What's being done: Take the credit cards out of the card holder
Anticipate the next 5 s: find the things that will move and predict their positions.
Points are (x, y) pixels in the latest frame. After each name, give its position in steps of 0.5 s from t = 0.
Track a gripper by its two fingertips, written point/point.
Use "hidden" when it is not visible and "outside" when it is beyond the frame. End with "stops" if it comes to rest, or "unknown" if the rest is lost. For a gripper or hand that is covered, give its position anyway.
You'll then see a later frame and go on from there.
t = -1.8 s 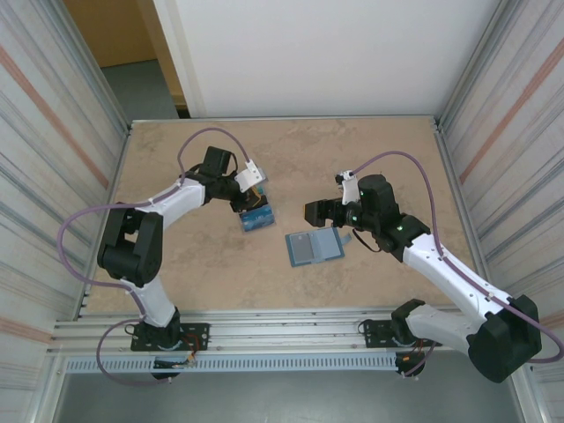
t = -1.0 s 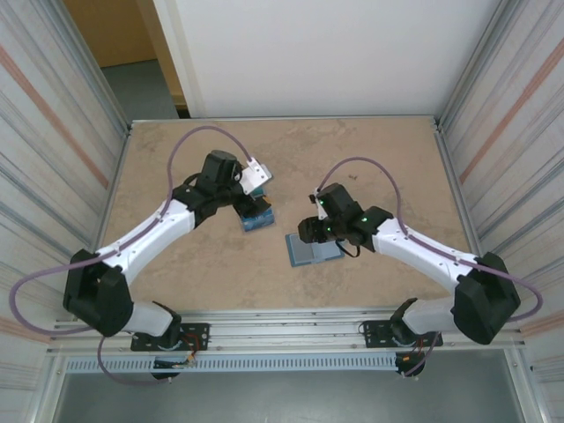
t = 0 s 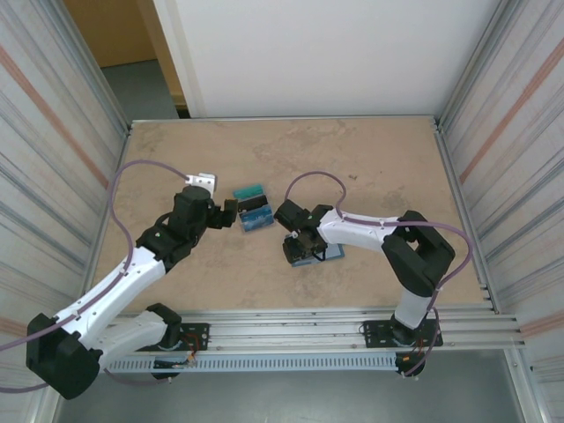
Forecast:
robot's left gripper: (195, 196)/(229, 199) (196, 198)/(230, 201) (200, 195)/(233, 199) (201, 193)/(234, 198) (202, 193)/(235, 198) (211, 198)/(243, 204) (242, 227)/(271, 240) (253, 236)/(281, 249) (259, 235)/(287, 248) stops
robot's right gripper: (294, 254)/(310, 248) (296, 254)/(307, 249) (303, 246)/(311, 244) (315, 238)/(325, 237) (332, 241)/(342, 241) (326, 237)/(334, 237) (314, 238)/(320, 239) (309, 241)/(315, 242) (310, 244)/(315, 245) (307, 246)/(311, 247) (305, 247)/(309, 248)

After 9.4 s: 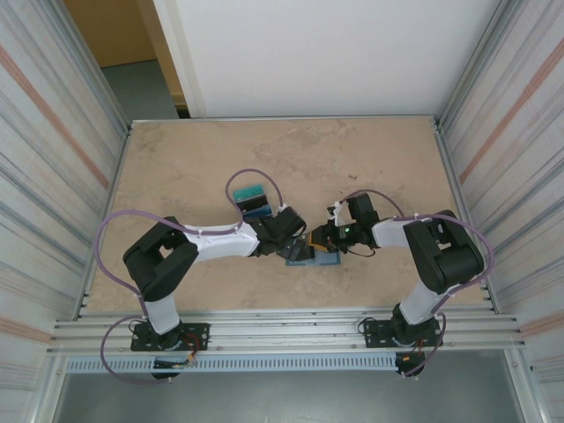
black credit card: (306, 247) (308, 244) (320, 242) (320, 242) (311, 242) (302, 243) (292, 233) (280, 216) (280, 201) (280, 199) (282, 211)
robot's left gripper: (269, 233)/(296, 246) (269, 234)/(296, 246) (264, 237)/(292, 249) (263, 227)/(292, 239) (283, 208)/(298, 225) (294, 228)/(298, 237) (296, 236)/(296, 237) (273, 213)/(274, 213) (274, 199)/(274, 199) (272, 196)/(272, 197) (260, 184)/(270, 194)
robot's right gripper: (308, 241)/(311, 243) (314, 238)/(315, 239) (328, 239)/(328, 239) (330, 233)/(330, 233) (310, 237)/(311, 237) (301, 236)/(301, 235) (302, 234)/(306, 230) (309, 225)/(318, 219) (289, 211)/(295, 205) (288, 202)/(288, 202) (290, 215)/(290, 215)

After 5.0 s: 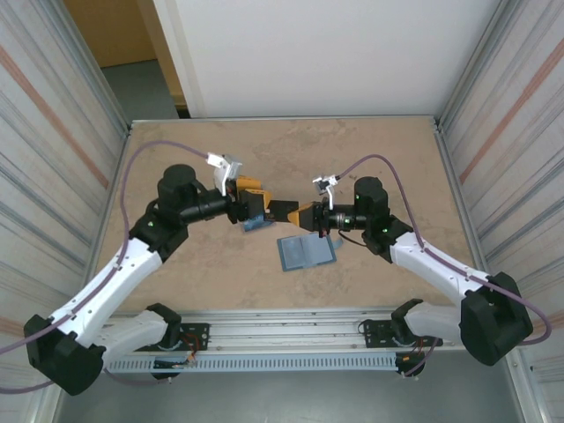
black credit card: (282, 211) (276, 226) (277, 230) (273, 225) (261, 210) (254, 201) stops
robot's left gripper: (260, 184)/(270, 194) (274, 205)/(280, 216) (281, 217)/(284, 226) (280, 222)/(280, 222) (259, 197)/(260, 198) (259, 194)/(259, 195) (259, 193)/(259, 194) (259, 196)/(260, 197) (258, 191)/(261, 197) (237, 171)/(256, 197) (197, 192)/(229, 202)
robot's right gripper: (290, 215)/(290, 214) (286, 228)/(286, 228) (286, 231)/(286, 231) (286, 234)/(291, 224) (293, 223)/(308, 210) (306, 215)/(330, 207) (308, 216)/(333, 209) (308, 216)/(333, 209) (308, 216)/(333, 209) (308, 229)/(326, 226) (297, 246)/(312, 241)

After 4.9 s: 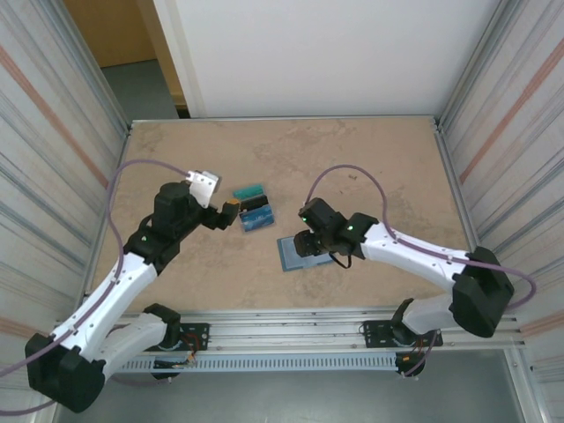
robot's left gripper: (203, 186)/(234, 199) (187, 200)/(220, 203) (187, 202)/(220, 204) (191, 203)/(223, 205) (193, 202)/(225, 205) (193, 198)/(226, 202) (195, 198)/(227, 202) (203, 197)/(236, 205) (217, 203)/(249, 214) (244, 227)/(273, 240) (249, 238)/(277, 251)
robot's right gripper: (301, 243)/(316, 239) (289, 253)/(303, 248) (285, 258)/(302, 252) (285, 259)/(301, 252) (287, 259)/(299, 253) (290, 255)/(298, 252) (296, 247)/(306, 244) (315, 246)/(325, 243) (326, 248)/(335, 247) (314, 237)/(322, 238) (304, 245)/(310, 245)

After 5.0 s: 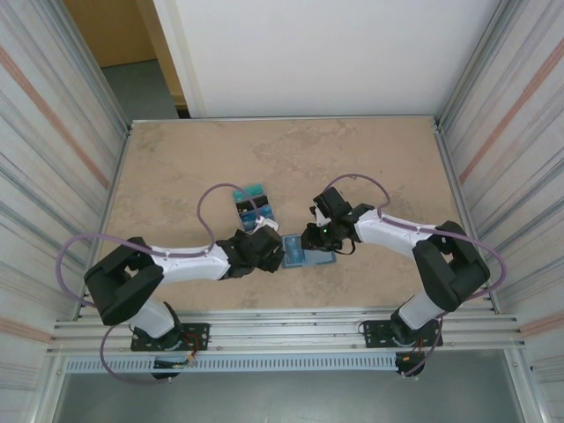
robot's left gripper: (249, 238)/(277, 251) (254, 238)/(281, 251) (254, 238)/(281, 251) (253, 239)/(281, 252) (253, 239)/(281, 252) (253, 239)/(280, 252) (254, 238)/(281, 251) (254, 238)/(281, 251) (254, 238)/(281, 251) (254, 238)/(281, 251) (261, 227)/(289, 241)

